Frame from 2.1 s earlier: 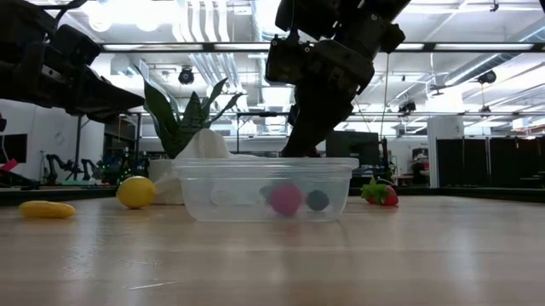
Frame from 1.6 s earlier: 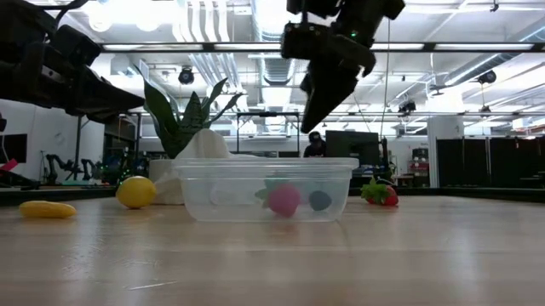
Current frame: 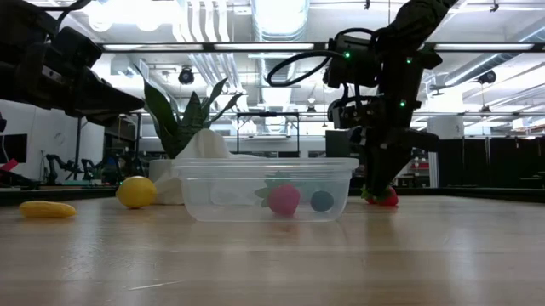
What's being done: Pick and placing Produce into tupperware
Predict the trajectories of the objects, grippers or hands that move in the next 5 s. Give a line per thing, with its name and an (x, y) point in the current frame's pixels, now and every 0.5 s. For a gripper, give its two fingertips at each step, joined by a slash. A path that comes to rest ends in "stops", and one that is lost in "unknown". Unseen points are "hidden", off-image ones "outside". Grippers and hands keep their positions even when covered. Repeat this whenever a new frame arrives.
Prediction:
red toy strawberry: (281, 199) (281, 199) (281, 199) (281, 199) (281, 199) (281, 199) (277, 199) (272, 198) stops
red toy strawberry: (385, 195) (385, 195) (370, 172) (333, 128) (314, 118) (310, 132) (314, 156) (319, 182) (315, 199) (309, 200) (309, 200)
robot's right gripper: (374, 193)/(370, 191) (373, 192)/(373, 192) (353, 165)/(353, 165) (318, 116)/(318, 116) (296, 95)/(296, 95) (292, 113)/(292, 113) (294, 146)/(294, 146) (293, 141)/(293, 142) (294, 142)/(292, 144) (335, 152)/(333, 150) (362, 164)/(358, 161)

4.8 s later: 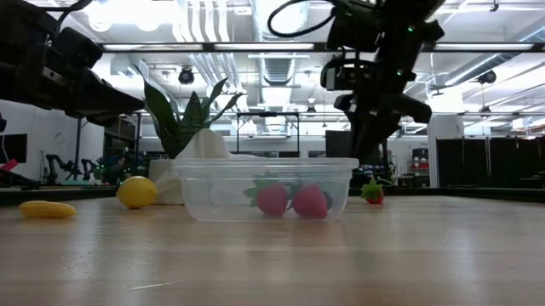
robot's right gripper: (356, 160)/(353, 159) (367, 181)/(361, 177) (366, 185)/(362, 181) (363, 186)/(359, 182) (366, 197)/(362, 193) (370, 196)/(366, 193) (373, 196)/(369, 193) (371, 193)/(371, 193) (354, 160)/(354, 160) (383, 163)/(377, 160) (396, 181)/(387, 177)

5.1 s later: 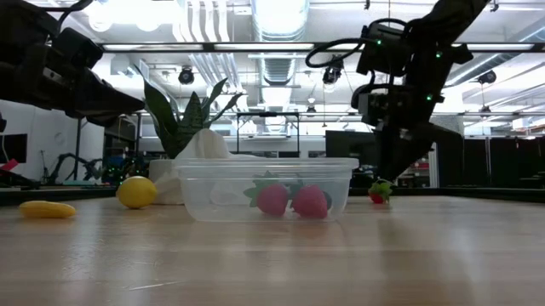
red toy strawberry: (380, 192) (380, 192) (380, 192) (380, 192) (380, 192) (380, 192) (381, 192) (381, 192) (364, 150) (347, 108) (331, 93)
robot's right gripper: (388, 179)/(380, 174) (378, 180)/(372, 175) (379, 182)/(373, 178) (362, 163)/(364, 160) (369, 181)/(375, 179) (375, 198)/(381, 193) (379, 197)/(382, 193) (380, 196)/(382, 193) (384, 195)/(385, 192) (361, 144)/(362, 147) (322, 62)/(320, 73)

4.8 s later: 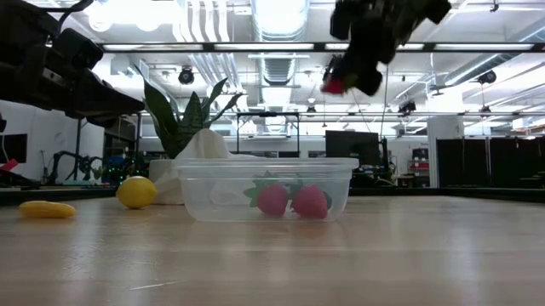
red toy strawberry: (337, 82) (322, 109) (307, 136) (293, 166) (280, 197) stops
robot's right gripper: (334, 81)/(333, 90) (306, 98)/(305, 108) (301, 148)/(300, 155) (300, 141)/(298, 152) (298, 139)/(295, 148) (307, 123)/(308, 124) (321, 154)/(319, 153) (321, 177)/(320, 175) (313, 168)/(316, 170) (314, 176)/(318, 177) (314, 187)/(318, 187)

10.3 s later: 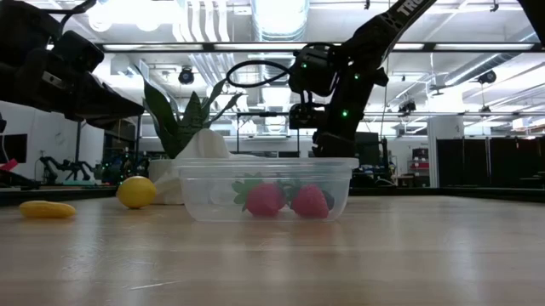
red toy radish: hidden hidden hidden hidden (278, 122) (286, 129) (287, 138) stops
robot's right gripper: (315, 189)/(315, 187) (320, 192)/(320, 192) (318, 189)/(318, 189) (303, 159)/(303, 159) (290, 120)/(290, 120) (314, 146)/(314, 146) (312, 150)/(312, 150) (308, 147)/(308, 147) stops

